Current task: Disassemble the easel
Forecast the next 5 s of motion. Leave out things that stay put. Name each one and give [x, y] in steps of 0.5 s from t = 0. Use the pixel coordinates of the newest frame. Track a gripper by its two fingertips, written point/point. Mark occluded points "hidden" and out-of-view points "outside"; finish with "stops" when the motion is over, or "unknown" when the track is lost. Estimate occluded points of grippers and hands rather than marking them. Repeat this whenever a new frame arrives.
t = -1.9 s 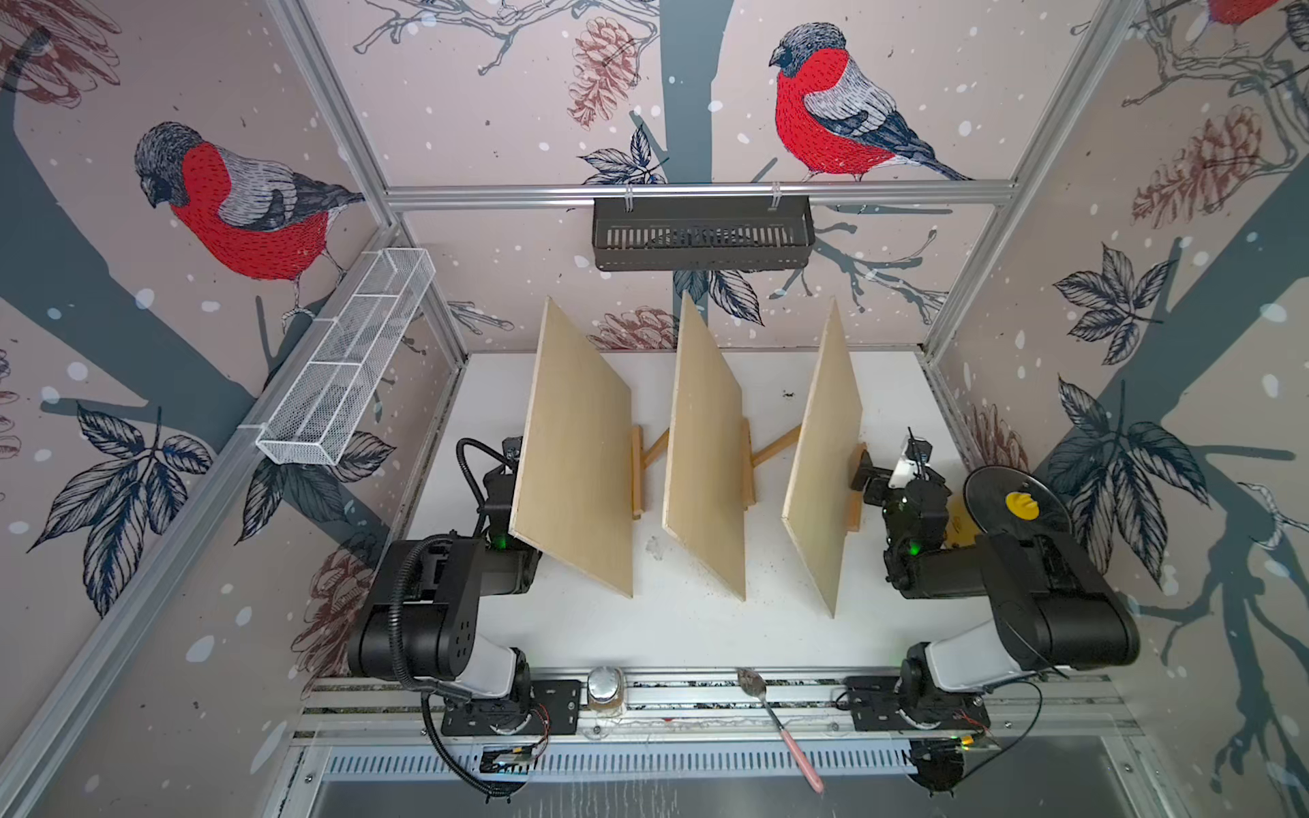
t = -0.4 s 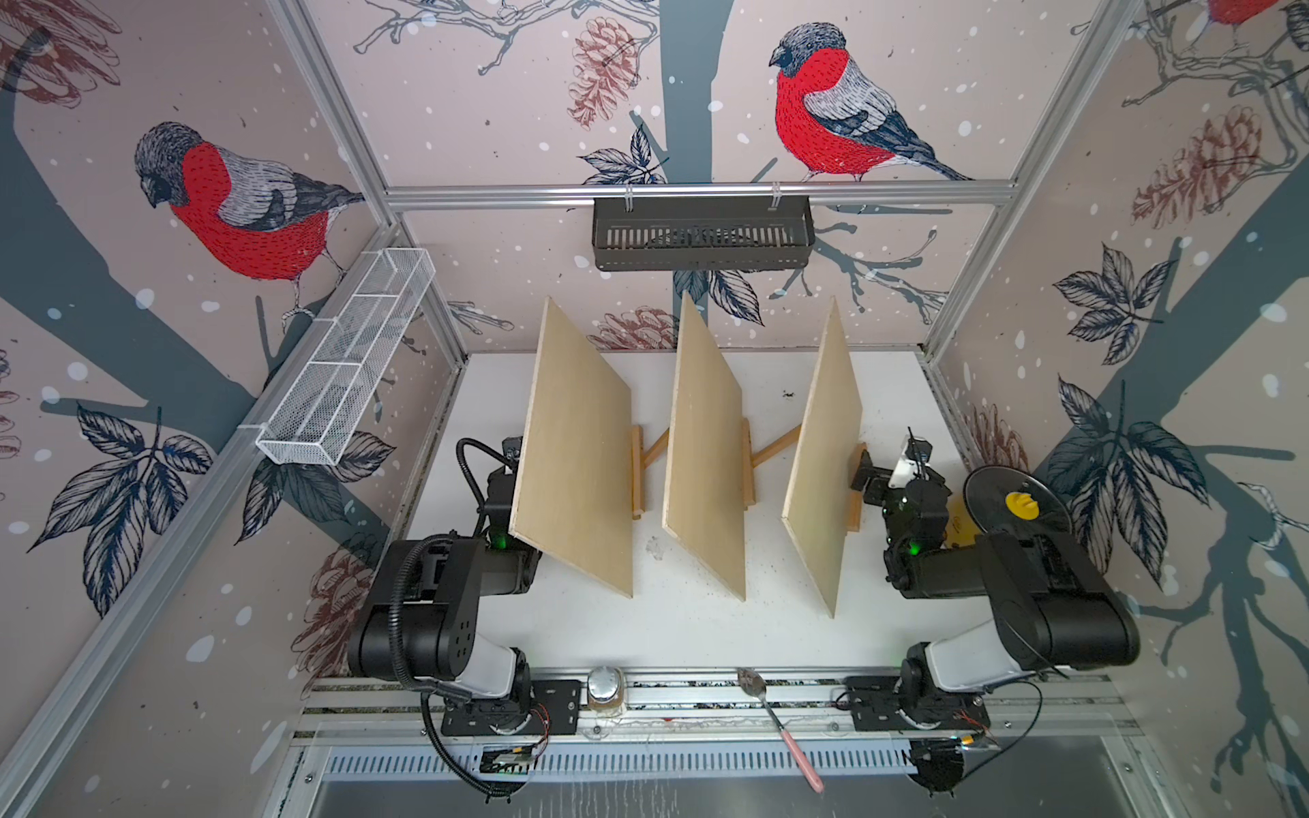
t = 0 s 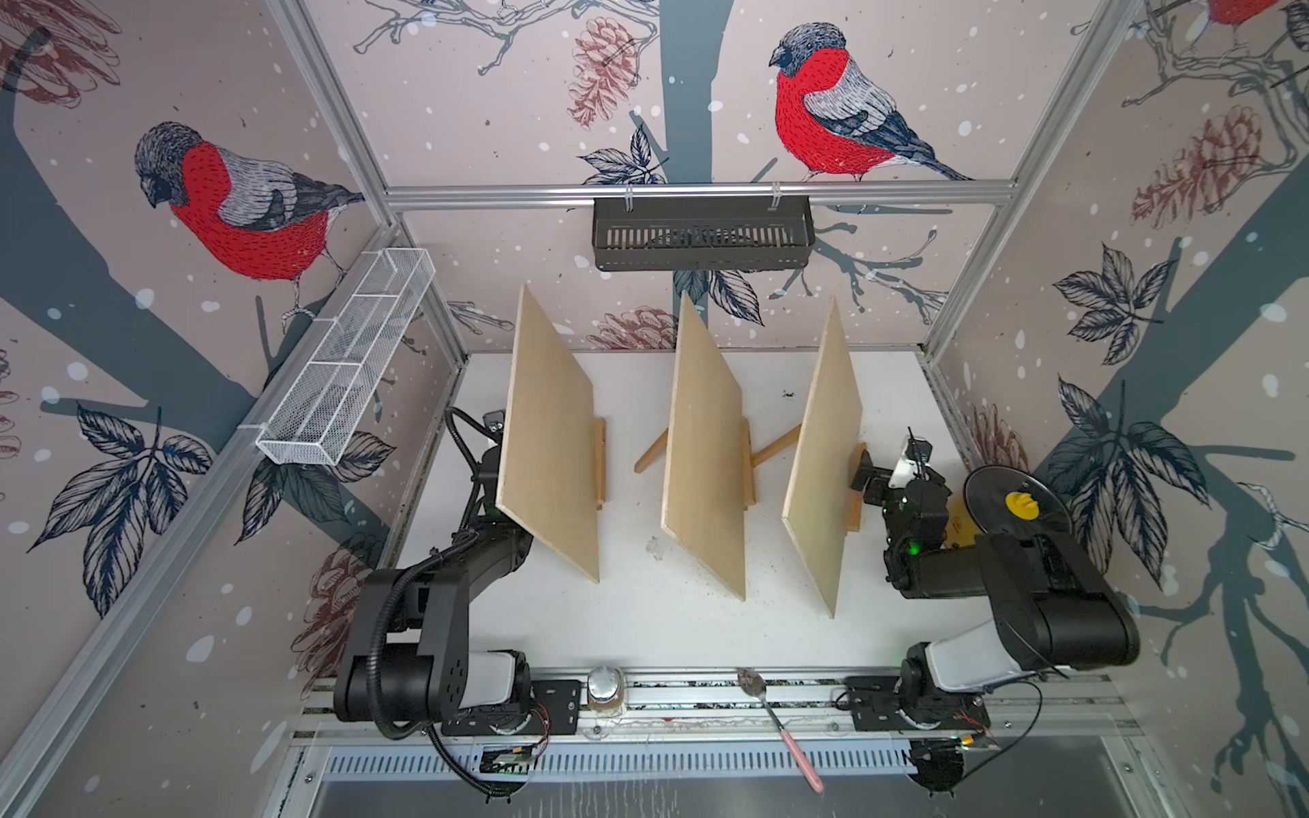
small wooden easel: [569, 454] [538, 436] stops
robot's left gripper: [502, 441]/[519, 437] [483, 465]/[500, 458] [480, 476]/[502, 466] [461, 510]/[486, 493] [445, 513]/[461, 495] [435, 452]/[445, 441] [455, 368]/[468, 359] [467, 384]/[481, 376] [449, 401]/[459, 392] [439, 403]/[449, 390] [449, 409]/[461, 395]
robot's right gripper: [866, 453]/[918, 463] [867, 453]/[919, 463] [867, 453]/[919, 463] [867, 453]/[919, 463] [867, 453]/[919, 463] [867, 453]/[919, 463] [878, 395]/[921, 403] [867, 397]/[903, 404] [907, 382]/[950, 393] stops

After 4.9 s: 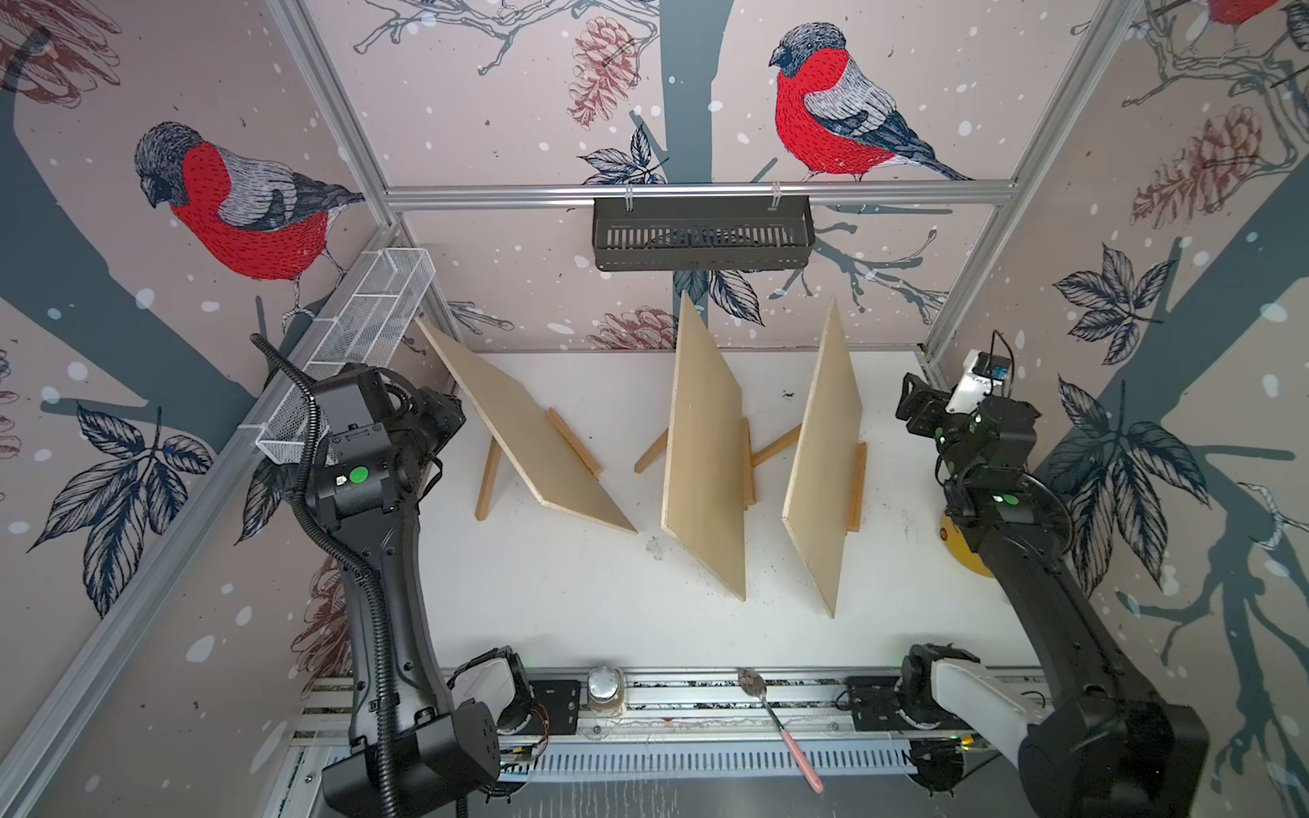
plywood board: [530, 436] [530, 436] [530, 436] [531, 435] [544, 427] [553, 409] [521, 393] [474, 420] [452, 436] [464, 438] [487, 432]
robot's left gripper: [445, 413]/[457, 398] [450, 398]/[462, 384] [459, 391]/[470, 378] [475, 392]/[484, 384] [485, 385]/[489, 382] [517, 357]/[522, 355] [479, 329]/[485, 326] [435, 360]/[441, 357] [409, 380]/[416, 378] [439, 368]/[445, 366] [466, 365]/[471, 364]

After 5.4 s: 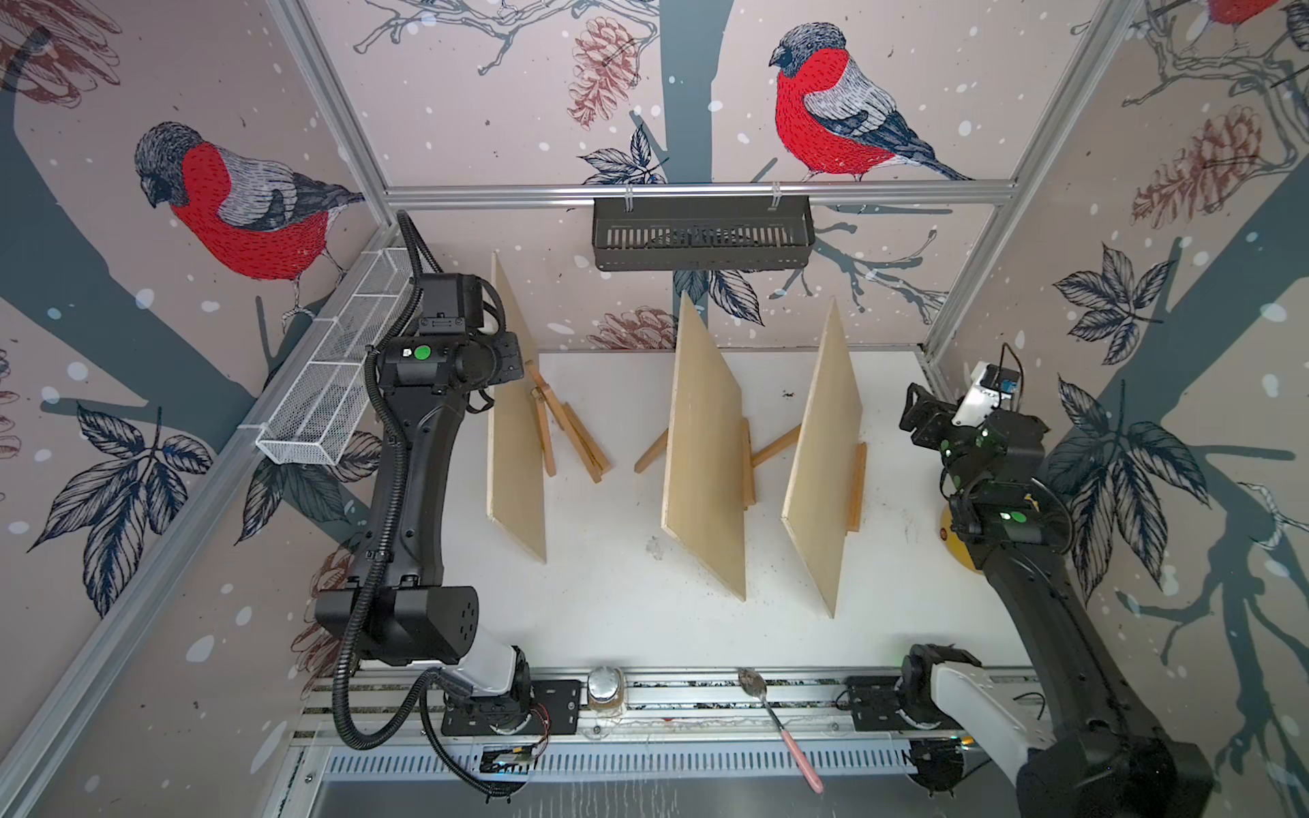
plywood board: [515, 421] [537, 417] [558, 418] [564, 434] [559, 445] [569, 436] [568, 434] [565, 425] [556, 458] stops
small wooden easel: [565, 425] [579, 420] [597, 417] [607, 417] [607, 416] [623, 413] [646, 414] stops
robot's left gripper: [496, 359]/[501, 358] [520, 356]/[525, 356] [547, 357]/[551, 356] [535, 381]/[539, 380] [526, 395]/[530, 393] [519, 394]/[526, 391] [511, 398]/[521, 395] [499, 398]/[513, 393] [458, 447]/[477, 446] [531, 410]/[534, 409] [558, 357]/[559, 357]

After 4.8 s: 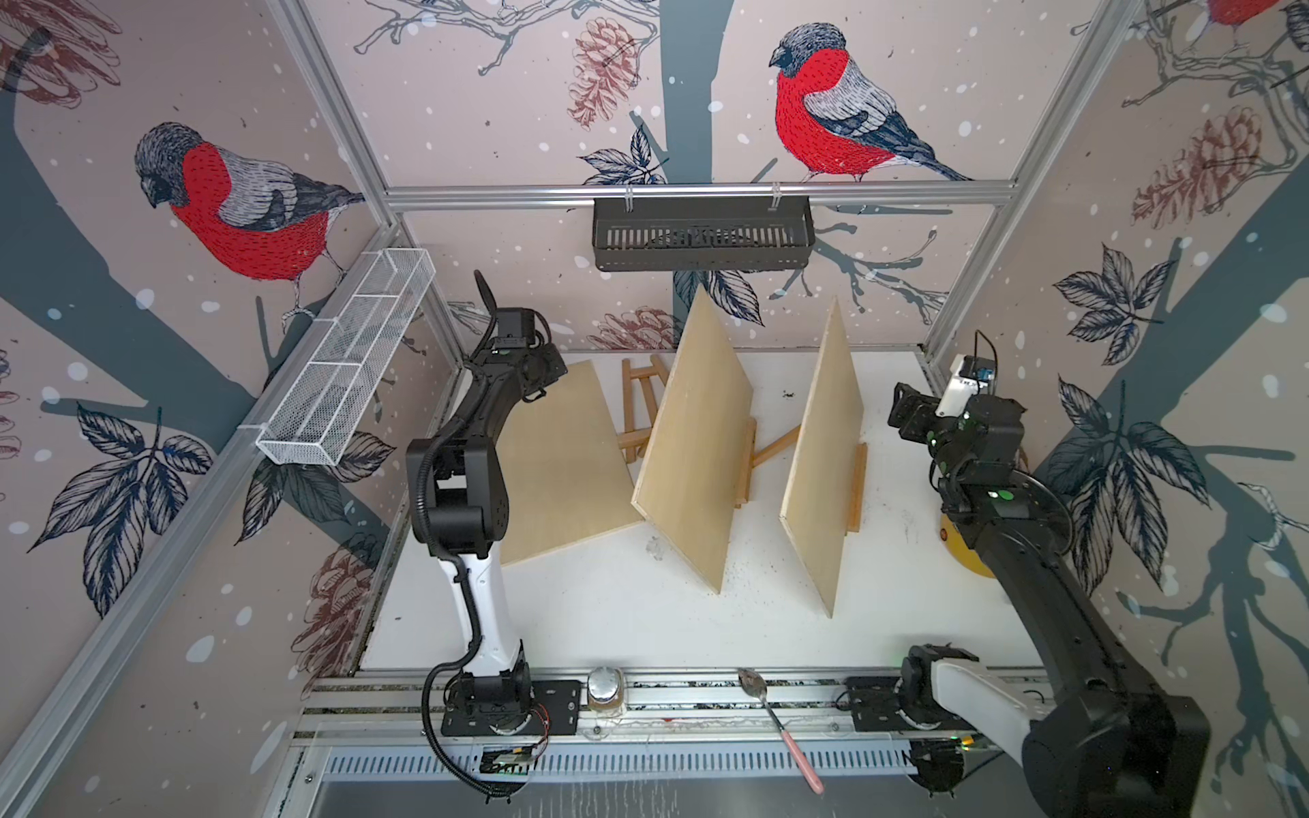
plywood board: [552, 458] [552, 458] [552, 458] [552, 458] [552, 460] [551, 464] [549, 470] [544, 479] [537, 492] stops
robot's left gripper: [552, 369]/[553, 368] [564, 361]/[564, 361] [568, 350]/[568, 349] [569, 360]/[569, 359] [563, 364]/[564, 363] [566, 369]/[566, 369] [571, 376]/[571, 375] [574, 383]/[574, 383] [580, 391]/[580, 391] [552, 383]/[552, 383] [490, 440]/[491, 440]
robot's right gripper: [898, 386]/[944, 397] [893, 386]/[939, 395] [900, 386]/[946, 397] [905, 389]/[952, 401] [908, 393]/[956, 405] [915, 397]/[964, 410] stops

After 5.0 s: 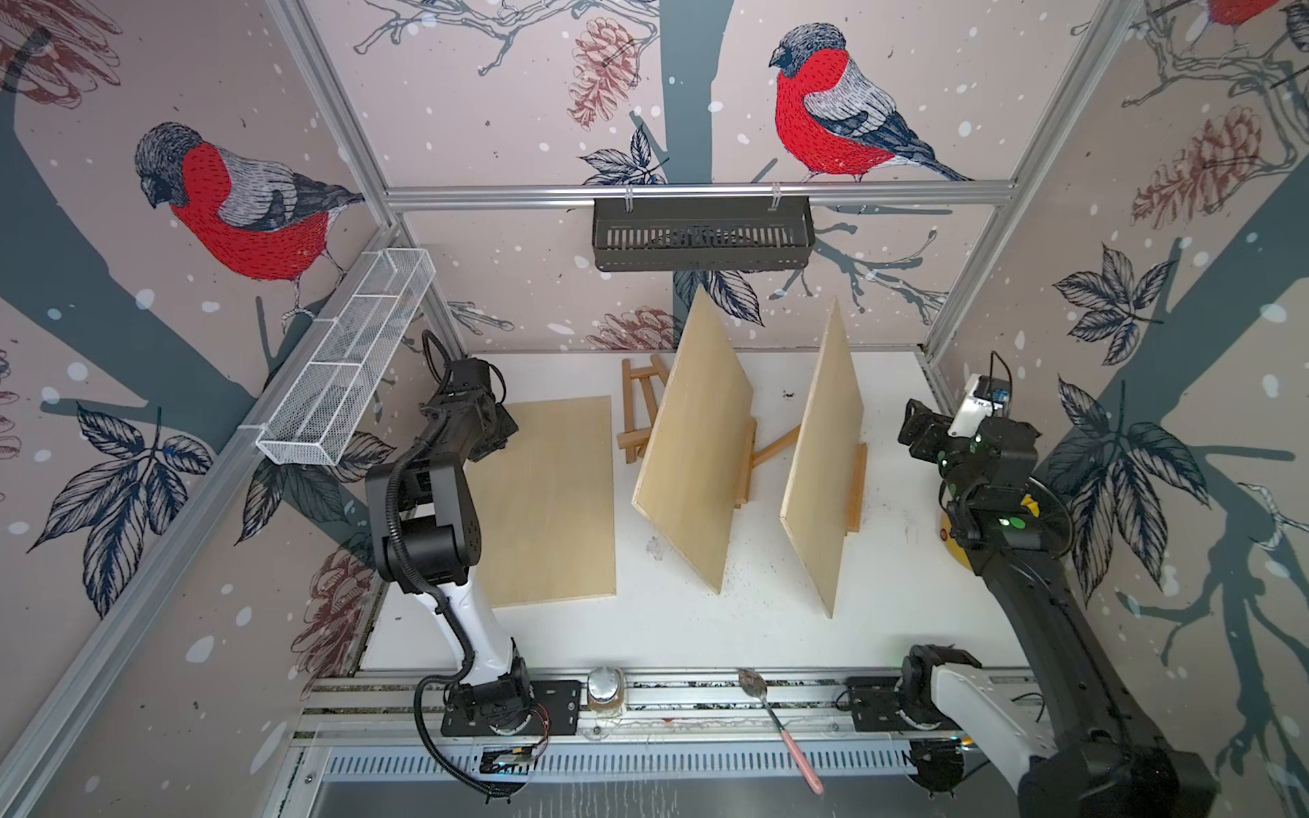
robot's left gripper: [492, 440]/[493, 439] [460, 440]/[460, 439] [468, 435]/[468, 434] [485, 420]/[485, 420] [489, 418]/[490, 417] [538, 426]/[539, 426] [588, 480]/[590, 479] [605, 505]/[609, 504] [606, 508]/[610, 507] [608, 492]/[612, 491] [605, 485]/[611, 484]

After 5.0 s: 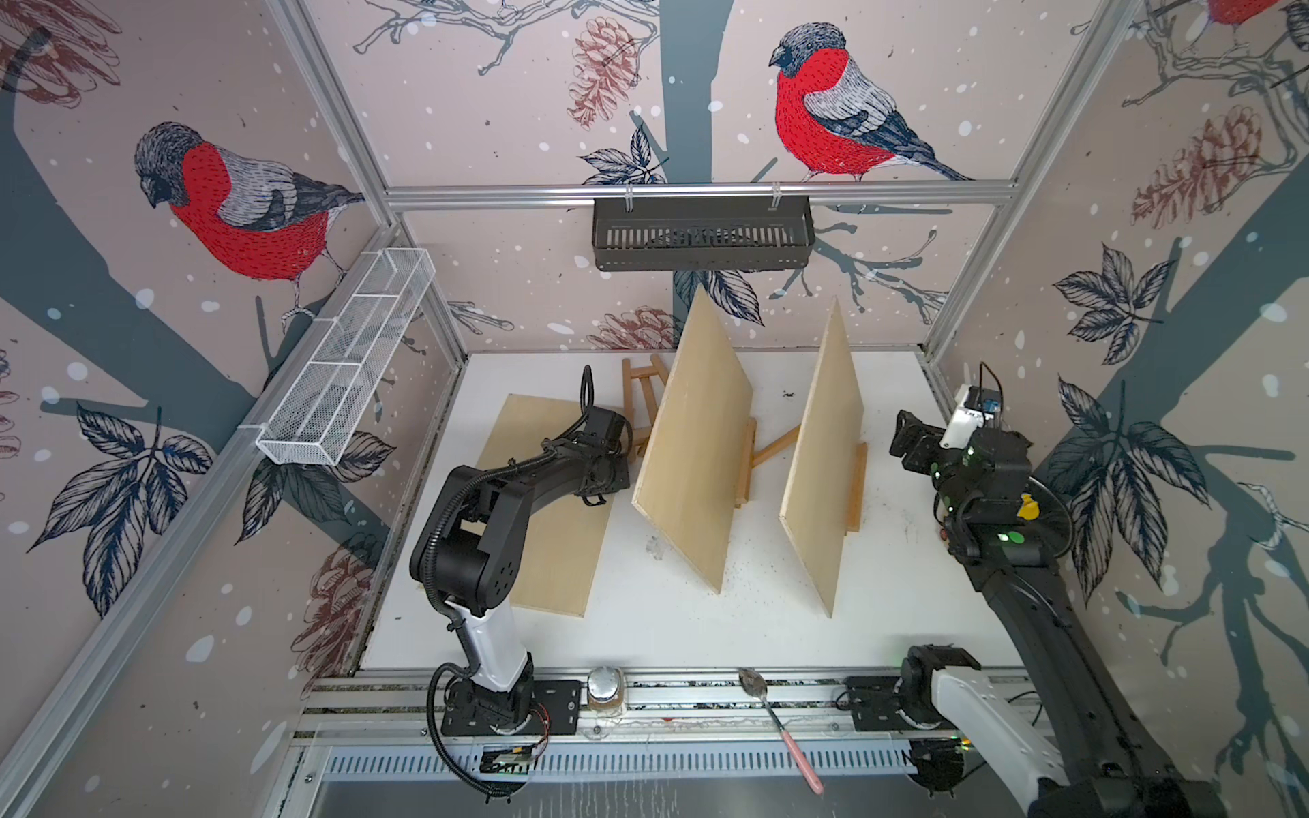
robot's left gripper: [605, 485]/[611, 484] [599, 498]/[606, 497] [599, 509]/[610, 508] [599, 511]/[610, 511] [600, 512]/[609, 511] [600, 512]/[609, 511] [592, 527]/[604, 526] [589, 532]/[608, 532] [590, 536]/[603, 536] [583, 527]/[596, 527] [581, 521]/[594, 521]

